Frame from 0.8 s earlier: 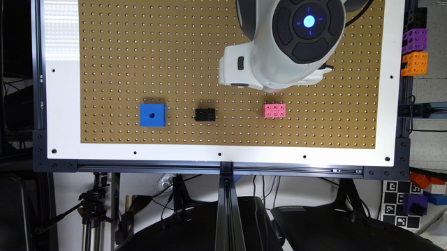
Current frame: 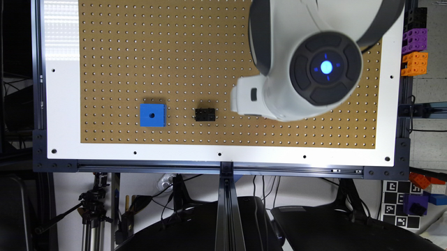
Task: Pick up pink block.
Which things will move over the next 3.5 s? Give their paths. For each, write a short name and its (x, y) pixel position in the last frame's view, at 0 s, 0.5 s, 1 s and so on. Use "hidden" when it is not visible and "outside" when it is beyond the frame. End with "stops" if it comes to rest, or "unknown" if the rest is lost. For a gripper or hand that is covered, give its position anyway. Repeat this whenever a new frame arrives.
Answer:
gripper: (270, 108) (285, 119) (283, 117) (277, 117) (275, 116) stops

